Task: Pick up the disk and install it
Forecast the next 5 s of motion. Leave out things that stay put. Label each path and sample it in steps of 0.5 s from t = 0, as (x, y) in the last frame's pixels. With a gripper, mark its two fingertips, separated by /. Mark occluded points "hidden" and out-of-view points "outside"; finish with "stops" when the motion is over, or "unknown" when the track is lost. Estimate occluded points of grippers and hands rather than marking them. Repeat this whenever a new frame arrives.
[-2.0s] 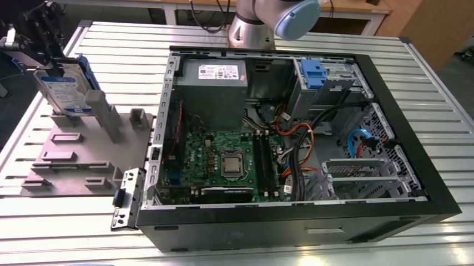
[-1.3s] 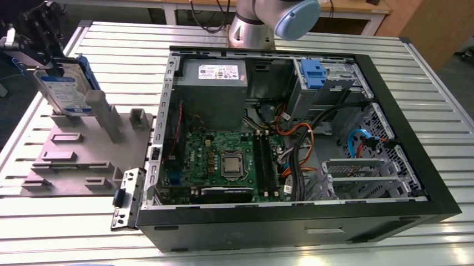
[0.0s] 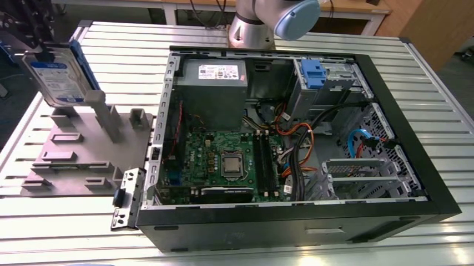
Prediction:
hard disk in blue caddy: (57, 75) (53, 68) (49, 61) (44, 54) (43, 50) (40, 48) (39, 46) (38, 44) (34, 38) (31, 32) (28, 26)
gripper: (59, 65)/(54, 74) (53, 56)/(48, 65) (49, 49)/(43, 58) (44, 40)/(38, 49) (41, 36)/(35, 45) (39, 33)/(33, 42) (39, 33)/(33, 42) (37, 29)/(30, 38) (32, 22)/(26, 31) (28, 14)/(20, 23) (23, 6)/(15, 15)

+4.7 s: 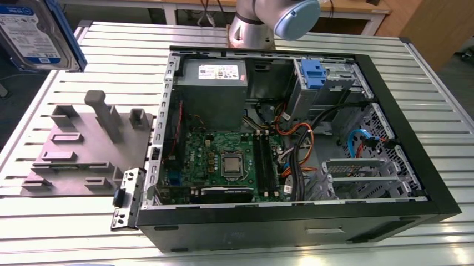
hard disk in blue caddy: (30, 30) (26, 24) (23, 18) (21, 13) (19, 10) (19, 10) (20, 10) (21, 10) (23, 10) stops
gripper: (26, 11)/(18, 20) (21, 3)/(13, 12) outside/(8, 4) outside outside outside outside outside outside stops

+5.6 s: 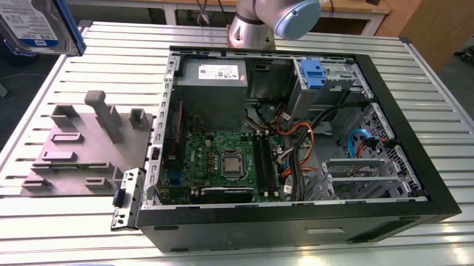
hard disk in blue caddy: (27, 10) (27, 10) (28, 11) (30, 11) (37, 11) (44, 11) (52, 11) (60, 12) (68, 12) (77, 12) (87, 13)

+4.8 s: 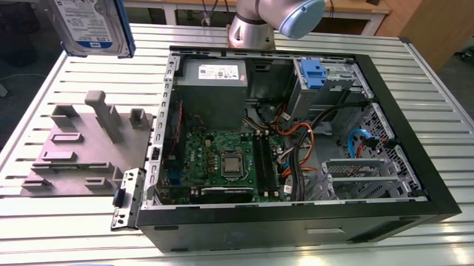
hard disk in blue caddy: (83, 13) (93, 13) (107, 13) (121, 13) (133, 14) (144, 14) (156, 14) (170, 15) (184, 15) (197, 16) (208, 16)

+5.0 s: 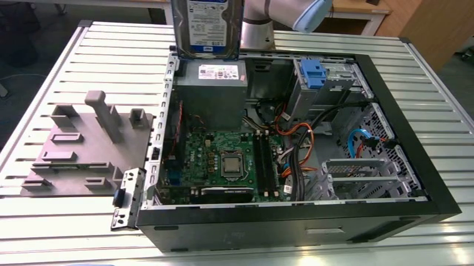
hard disk in blue caddy: (208, 16) (221, 17) (235, 17) (249, 18) (254, 18) (257, 19) (257, 20) (258, 21) (258, 26) (260, 30) (261, 34)
gripper: outside outside outside outside outside outside outside outside/(264, 0) outside/(265, 4) outside/(266, 8) (265, 4)/(268, 13)

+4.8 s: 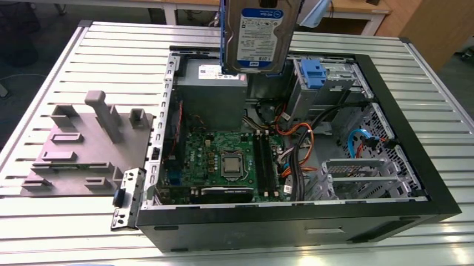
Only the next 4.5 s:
hard disk in blue caddy: (261, 32) (262, 37) (264, 44) (265, 51) (267, 59) (269, 67) (271, 75) (273, 83) (275, 90) (276, 97)
gripper: (265, 2)/(267, 11) (266, 7)/(269, 16) (268, 13)/(271, 22) (270, 19)/(273, 29) (272, 26)/(275, 37) (275, 34)/(278, 46) (277, 42)/(281, 54) (279, 49)/(283, 63) (281, 56)/(285, 70) (283, 62)/(288, 77)

